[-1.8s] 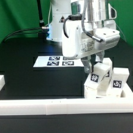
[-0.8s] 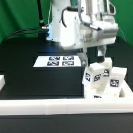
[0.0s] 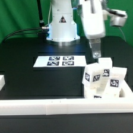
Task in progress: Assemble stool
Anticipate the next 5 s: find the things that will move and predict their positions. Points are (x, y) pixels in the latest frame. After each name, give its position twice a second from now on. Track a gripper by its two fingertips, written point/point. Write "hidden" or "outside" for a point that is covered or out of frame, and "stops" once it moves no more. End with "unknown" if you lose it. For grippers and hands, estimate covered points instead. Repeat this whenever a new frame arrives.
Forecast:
gripper: (92, 54)/(98, 57) (86, 55)/(103, 56) (77, 54)/(101, 54) (69, 52)/(95, 50) (76, 59)/(100, 56) (76, 63)/(99, 60) (80, 63)/(104, 60) (79, 65)/(104, 61) (78, 64)/(102, 60) (76, 72)/(100, 68) (79, 73)/(100, 70)

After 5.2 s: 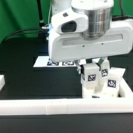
white stool leg: (113, 82) (114, 82) (115, 82) (116, 83) (117, 83) (119, 83) stops
round white stool seat: (100, 94) (101, 94) (102, 94) stops
gripper: (83, 72)/(96, 70) (83, 72)/(96, 72) (87, 70)/(98, 74) (89, 70)/(97, 75) (92, 70)/(93, 76) (95, 72)/(90, 77) (97, 70)/(89, 78) (98, 61)/(93, 69) (90, 62)/(104, 70) (85, 62)/(106, 68) (84, 63)/(111, 64)

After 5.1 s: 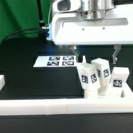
white stool leg: (89, 79) (89, 79) (89, 79) (89, 79) (89, 79) (89, 79) (89, 79) (87, 79) (89, 79) (93, 78) (94, 78)
white stool leg: (118, 82) (118, 82) (118, 82) (118, 82) (118, 82) (118, 82) (118, 82) (114, 83) (114, 83) (116, 84) (116, 84)
white stool leg: (102, 73) (102, 73) (102, 73) (102, 73) (102, 73) (102, 73) (103, 73) (98, 73) (100, 73) (104, 73) (106, 73)
round white stool seat: (103, 94) (103, 94) (103, 94) (103, 94) (103, 94) (103, 94) (103, 94) (99, 94) (100, 94) (103, 94) (103, 94)
gripper: (82, 62)/(109, 63) (82, 63)/(108, 61) (84, 67)/(103, 61) (84, 67)/(102, 61) (83, 69)/(101, 63) (80, 75)/(98, 68) (81, 76)/(96, 71) (83, 75)/(93, 72) (83, 73)/(95, 73) (88, 71)/(100, 73) (89, 70)/(99, 74)

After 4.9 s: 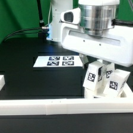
white stool leg: (94, 78) (94, 78) (95, 80) (95, 80) (95, 80) (93, 80) (92, 79) stops
white stool leg: (116, 84) (116, 84) (116, 84) (116, 84) (117, 84) (114, 83) (112, 83) stops
gripper: (89, 70)/(100, 74) (91, 70)/(96, 75) (95, 71)/(92, 75) (96, 72)/(91, 76) (97, 72)/(91, 75) (97, 72)/(91, 75) (100, 59)/(90, 62) (95, 58)/(93, 62) (86, 61)/(102, 64) (78, 62)/(103, 64) (74, 62)/(101, 62)

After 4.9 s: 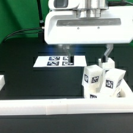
white stool leg: (92, 79) (92, 79) (92, 79) (92, 79) (92, 79) (92, 79) (92, 79) (92, 80) (92, 80) (91, 80) (89, 80)
gripper: (74, 62)/(101, 62) (74, 62)/(100, 61) (76, 63)/(103, 62) (82, 67)/(103, 61) (84, 69)/(106, 64) (81, 70)/(103, 66) (78, 72)/(100, 68) (85, 72)/(97, 70) (85, 72)/(97, 71) (86, 71)/(99, 72) (84, 70)/(93, 73)

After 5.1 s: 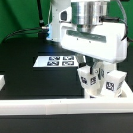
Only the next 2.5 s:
white stool leg: (113, 85) (115, 84) (113, 85) (111, 85) (110, 85) (110, 85)
white stool leg: (108, 73) (106, 73) (108, 73) (109, 73) (110, 74) (111, 74)
gripper: (84, 70)/(92, 73) (86, 69)/(90, 73) (89, 68)/(86, 72) (90, 67)/(85, 71) (91, 66)/(85, 71) (95, 53)/(85, 61)

